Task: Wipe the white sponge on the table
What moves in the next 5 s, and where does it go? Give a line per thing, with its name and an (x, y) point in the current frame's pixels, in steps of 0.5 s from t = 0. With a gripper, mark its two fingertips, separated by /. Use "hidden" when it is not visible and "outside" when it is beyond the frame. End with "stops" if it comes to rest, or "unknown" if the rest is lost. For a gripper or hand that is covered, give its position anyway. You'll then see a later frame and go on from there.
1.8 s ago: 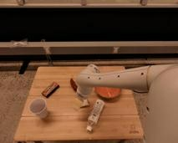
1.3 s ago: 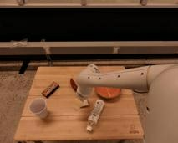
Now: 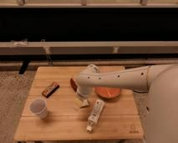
white sponge: (84, 103) (84, 102) (83, 101) (83, 101) (83, 101) (83, 102) (83, 103) (84, 103) (78, 101) (70, 104) (76, 105)
robot's right gripper: (76, 109)/(85, 94) (75, 108)/(84, 93) (75, 105)/(83, 90) (75, 103)/(84, 90) (75, 102)/(84, 90) (74, 103)/(84, 90) (76, 102)/(82, 94) (80, 98)/(81, 97) (74, 96)/(74, 95) (64, 99)/(65, 98) (66, 104)/(67, 103)

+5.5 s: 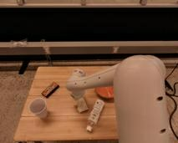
white sponge: (82, 107) (81, 100) (71, 101) (66, 106) (73, 110) (80, 106) (79, 101) (72, 102) (73, 106) (79, 106) (81, 101)
robot's right gripper: (77, 100)/(78, 99) (76, 95)/(77, 94) (65, 95)/(66, 95) (58, 102)/(59, 101) (67, 106)/(67, 105) (75, 101)/(76, 100) (74, 95)/(75, 95) (67, 96)/(67, 95) (65, 101)/(66, 100) (71, 103)/(76, 97) (71, 101)/(82, 88)

